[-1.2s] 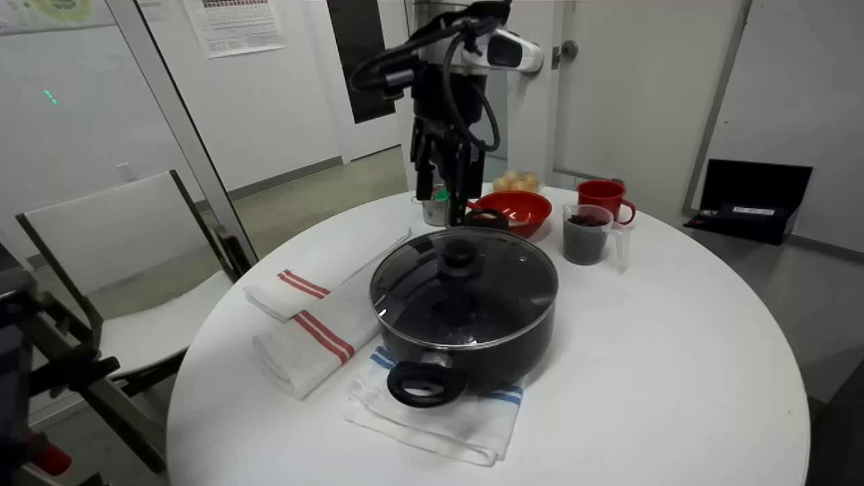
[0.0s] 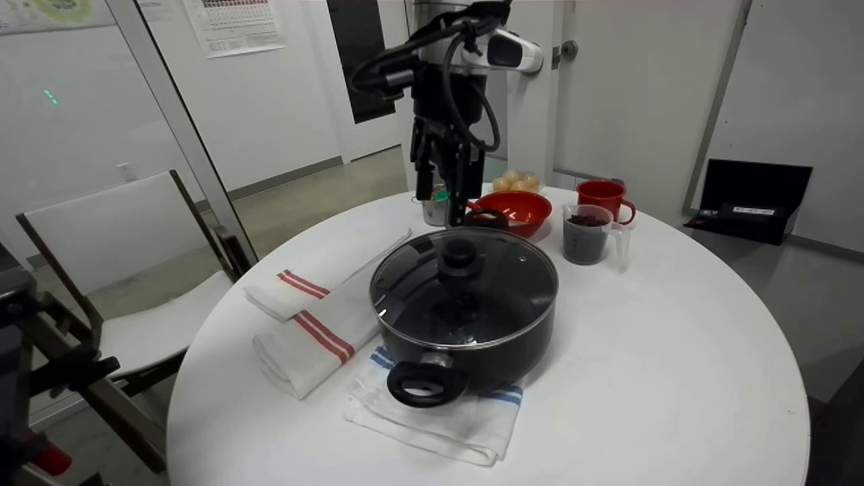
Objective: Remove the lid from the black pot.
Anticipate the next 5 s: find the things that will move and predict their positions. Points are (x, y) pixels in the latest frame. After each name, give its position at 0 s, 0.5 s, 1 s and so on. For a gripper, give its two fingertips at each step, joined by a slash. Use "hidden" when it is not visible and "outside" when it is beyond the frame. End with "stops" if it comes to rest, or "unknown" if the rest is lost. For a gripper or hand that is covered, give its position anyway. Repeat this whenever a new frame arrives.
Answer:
glass pot lid with black knob: (463, 286) (463, 286) (463, 286) (463, 286) (463, 286) (463, 286) (463, 286) (463, 286) (462, 285) (442, 261) (403, 235)
gripper: (453, 230)/(425, 204) (453, 230)/(425, 204) (453, 230)/(425, 204) (453, 230)/(425, 204) (453, 231)/(425, 205) (456, 254)/(429, 225) (477, 269)/(446, 238) (476, 272)/(455, 252) (475, 268)/(458, 252) (456, 242)/(438, 229) (416, 211)/(398, 204)

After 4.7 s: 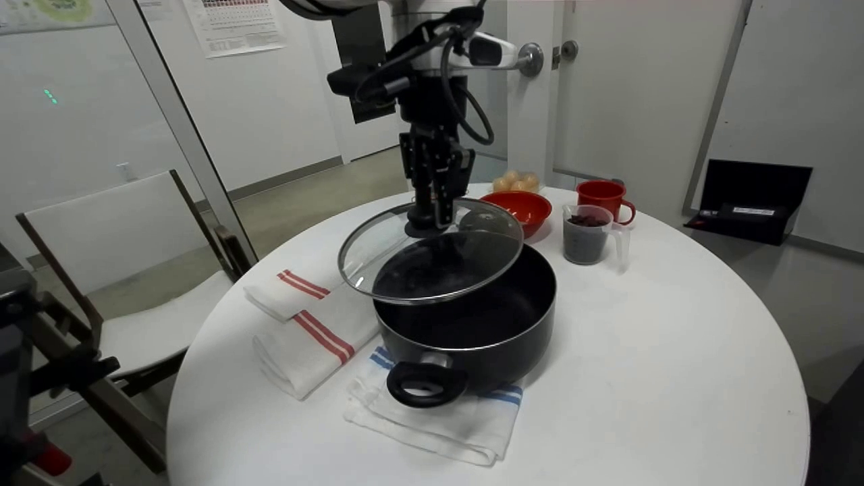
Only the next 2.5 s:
glass pot lid with black knob: (431, 250) (389, 227) (381, 237) (375, 250) (370, 263) (370, 263)
gripper: (444, 228)/(426, 217) (402, 205)/(384, 200) (373, 208)/(355, 204) (376, 236)/(358, 232) (384, 243)/(361, 238) (394, 227)/(357, 220)

